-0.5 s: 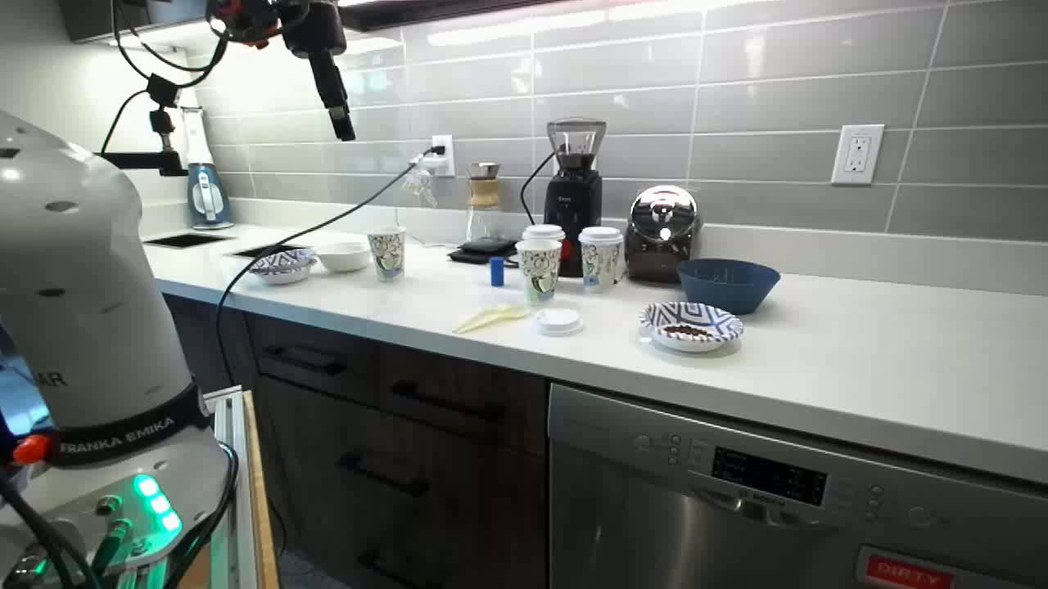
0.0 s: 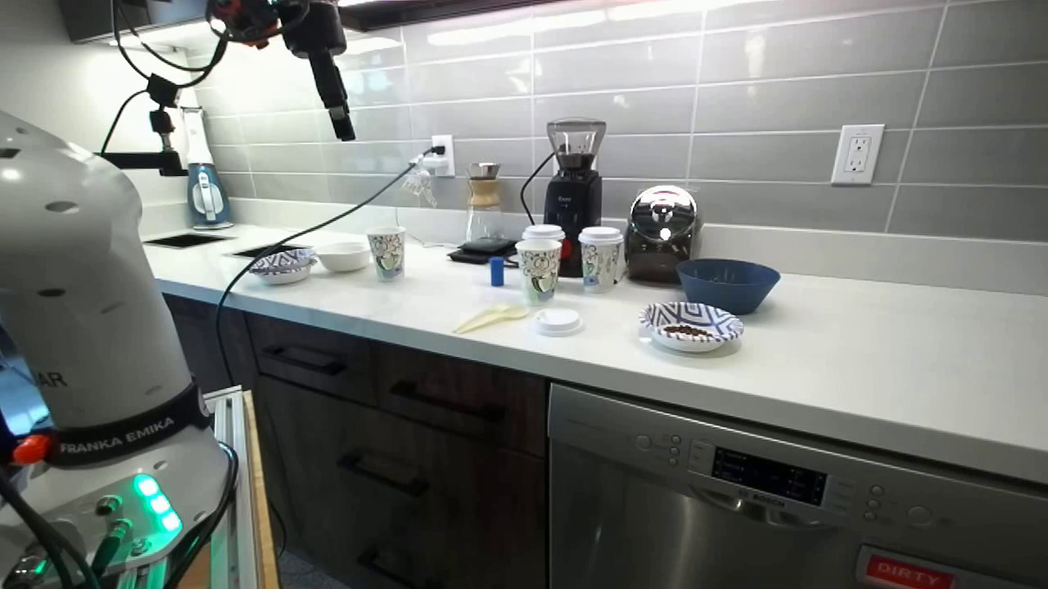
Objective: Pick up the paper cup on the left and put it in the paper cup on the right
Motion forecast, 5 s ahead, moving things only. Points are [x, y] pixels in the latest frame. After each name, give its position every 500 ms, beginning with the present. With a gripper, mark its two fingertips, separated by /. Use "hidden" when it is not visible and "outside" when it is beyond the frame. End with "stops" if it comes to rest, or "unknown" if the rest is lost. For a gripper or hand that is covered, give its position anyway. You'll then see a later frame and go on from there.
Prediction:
patterned paper cup: [387, 252] [387, 252] [387, 252] [387, 252] [387, 252] [387, 252] [389, 251] [416, 225] [474, 199] [533, 186] [547, 197]
gripper: [348, 137]/[352, 140] [370, 154]/[368, 155] [393, 191]/[379, 183] [390, 214]/[367, 199] [396, 232]/[372, 215] [402, 241]/[384, 229] [401, 242]/[396, 238] [418, 220]/[418, 220] [484, 181]/[483, 180] [537, 169]/[536, 169] [543, 179]/[543, 179]

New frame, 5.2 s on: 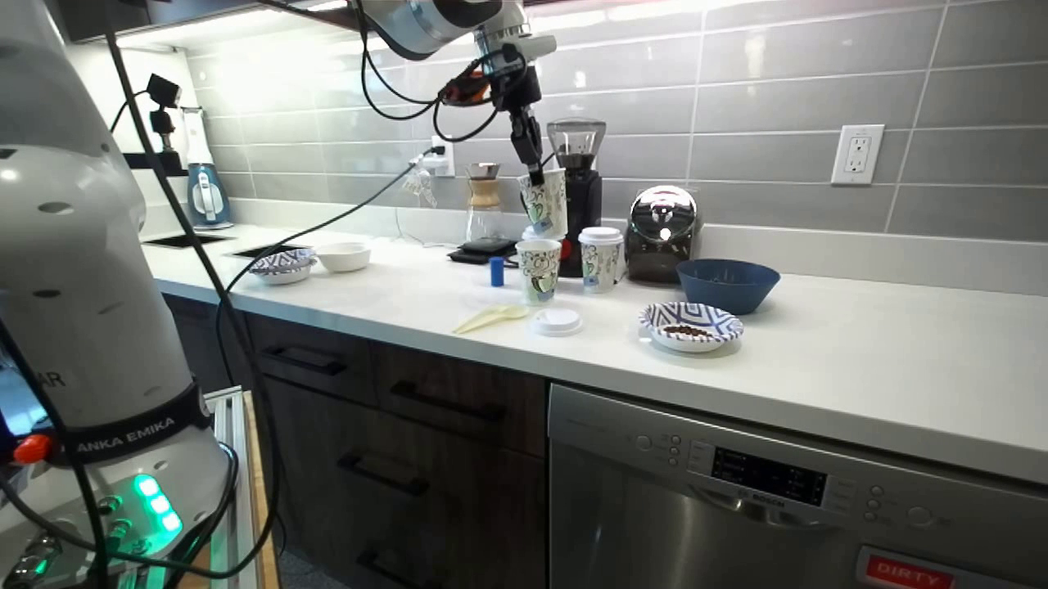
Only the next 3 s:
patterned paper cup: [545, 205] [539, 211] [534, 219] [536, 241] [539, 265] stops
gripper: [540, 183]/[540, 183] [534, 191]/[534, 190] [528, 197]/[528, 197] [531, 213]/[532, 212] [526, 203]/[530, 194] [497, 180]/[485, 170] [465, 125]/[436, 124]

